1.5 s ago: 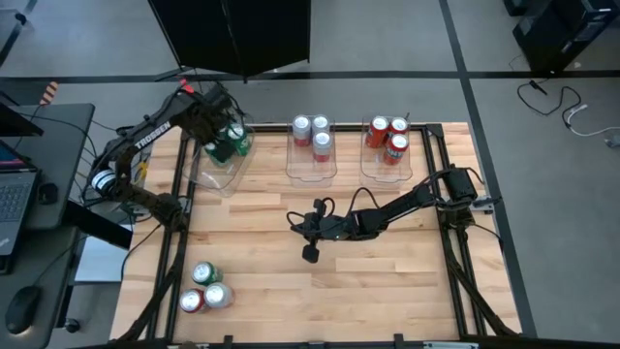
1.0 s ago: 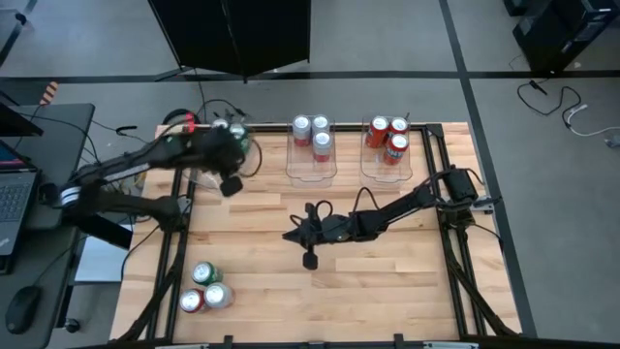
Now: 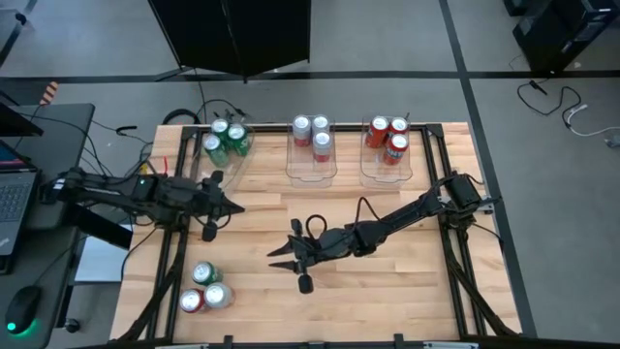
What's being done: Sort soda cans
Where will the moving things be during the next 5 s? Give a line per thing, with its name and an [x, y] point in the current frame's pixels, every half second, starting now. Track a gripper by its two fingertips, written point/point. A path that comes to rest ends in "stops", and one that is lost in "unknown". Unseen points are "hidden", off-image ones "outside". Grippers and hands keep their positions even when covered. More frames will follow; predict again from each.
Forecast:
robot's left gripper: [244, 210]/[244, 210] [245, 211]/[245, 211] [246, 210]/[246, 211] [246, 210]/[246, 211] [246, 210]/[246, 211] [246, 210]/[246, 211] [246, 210]/[246, 211] [246, 210]/[246, 211] [247, 219]/[247, 219] [249, 224]/[249, 224] [237, 245]/[237, 245]
robot's right gripper: [269, 265]/[269, 257] [246, 288]/[245, 279] [231, 304]/[229, 284] [222, 306]/[221, 280] [222, 300]/[220, 277] [223, 299]/[222, 285] [228, 299]/[226, 290] [227, 306]/[225, 296] [233, 307]/[230, 289] [253, 291]/[253, 291] [283, 266]/[283, 266]

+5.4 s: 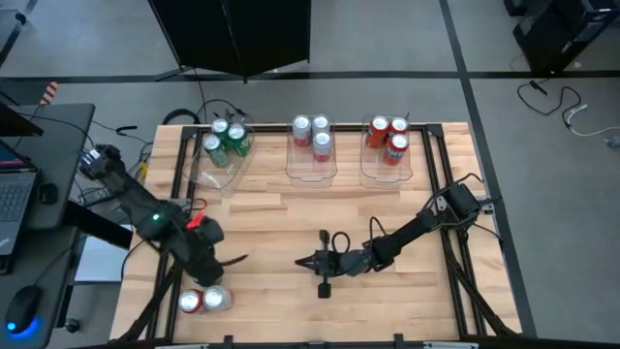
robot's left gripper: [214, 260]/[214, 260] [203, 277]/[205, 279] [198, 281]/[210, 291] [192, 268]/[209, 281] [194, 262]/[211, 276] [194, 263]/[212, 276] [197, 265]/[214, 280] [204, 263]/[215, 275] [218, 230]/[230, 241] [230, 177]/[243, 187] [226, 146]/[239, 155]

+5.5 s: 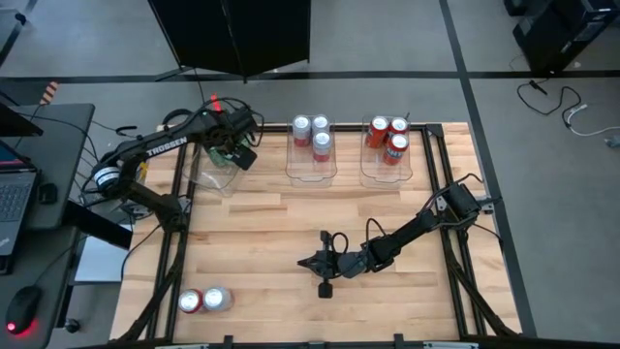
robot's left gripper: [226, 144]/[238, 153] [226, 146]/[239, 157] [225, 142]/[239, 154] [223, 141]/[232, 152] [234, 194]/[234, 194] [220, 248]/[220, 249] [210, 298]/[212, 307] [216, 305]/[219, 321] [210, 287]/[216, 308] [209, 285]/[218, 310] [209, 287]/[218, 314]

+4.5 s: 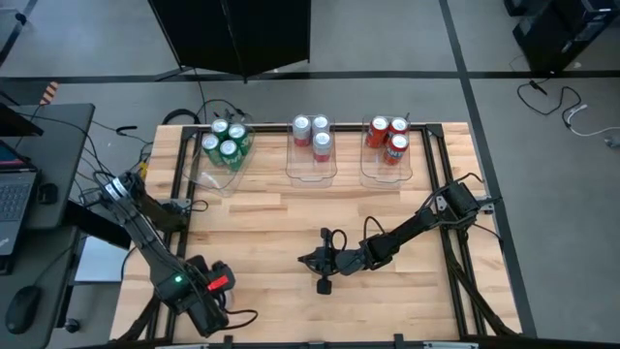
silver soda can: [219, 299] hidden hidden hidden [289, 233] [288, 234] [287, 236] [289, 236] [290, 236] [291, 232] [287, 211]
robot's left gripper: [209, 285]/[218, 310] [209, 287]/[218, 314] [223, 281]/[226, 301] [261, 247]/[261, 266] [285, 225]/[283, 243] [287, 222]/[287, 247] [269, 221]/[267, 242] [259, 228]/[259, 230] [262, 232]/[262, 232] stops
robot's right gripper: [298, 260]/[299, 260] [298, 260]/[299, 260] [299, 264]/[299, 264] [306, 262]/[307, 261] [324, 255]/[325, 253] [325, 255]/[325, 251] [318, 249]/[319, 245] [307, 243]/[310, 232] [291, 250]/[295, 230] [284, 246]/[289, 223] [280, 232]/[286, 214]

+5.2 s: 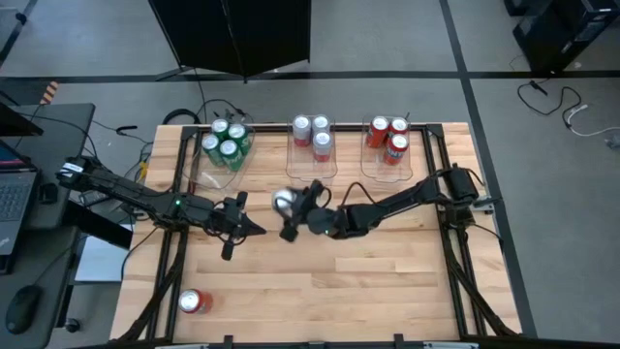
silver soda can: [285, 203] [297, 148] stops
robot's left gripper: [265, 232]/[265, 232] [264, 238]/[264, 238] [264, 240]/[264, 240] [268, 241]/[267, 241] [268, 241]/[268, 241] [268, 241]/[268, 242] [254, 252]/[254, 252] [225, 275]/[225, 275] [200, 309]/[200, 309] [190, 310]/[195, 317] [181, 302]/[194, 318]
robot's right gripper: [275, 207]/[286, 191] [287, 148]/[304, 139] [292, 140]/[307, 133] [293, 142]/[308, 136] [290, 141]/[308, 134] [280, 147]/[295, 136] [277, 188]/[278, 188] [282, 222]/[282, 222] [282, 232]/[282, 232] [283, 238]/[283, 238] [283, 240]/[283, 240]

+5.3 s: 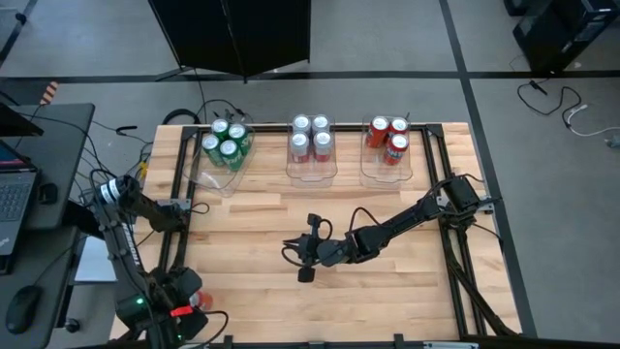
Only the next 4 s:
red soda can: [196, 302] [196, 302] [208, 294] [248, 267] [288, 238] [306, 228] [309, 228] [308, 231] [308, 234]
robot's left gripper: [178, 293]/[195, 312] [182, 295]/[197, 315] [199, 289]/[209, 306] [244, 257]/[249, 276] [281, 225]/[282, 244] [298, 215]/[299, 231] [305, 211]/[305, 230] [306, 217]/[305, 235] [307, 220]/[304, 240]
robot's right gripper: [284, 243]/[284, 243] [284, 244]/[284, 244] [285, 251]/[285, 251] [308, 247]/[308, 247] [326, 240]/[326, 240] [330, 234]/[330, 234] [326, 225]/[326, 225] [320, 223]/[320, 222] [318, 228]/[322, 217]

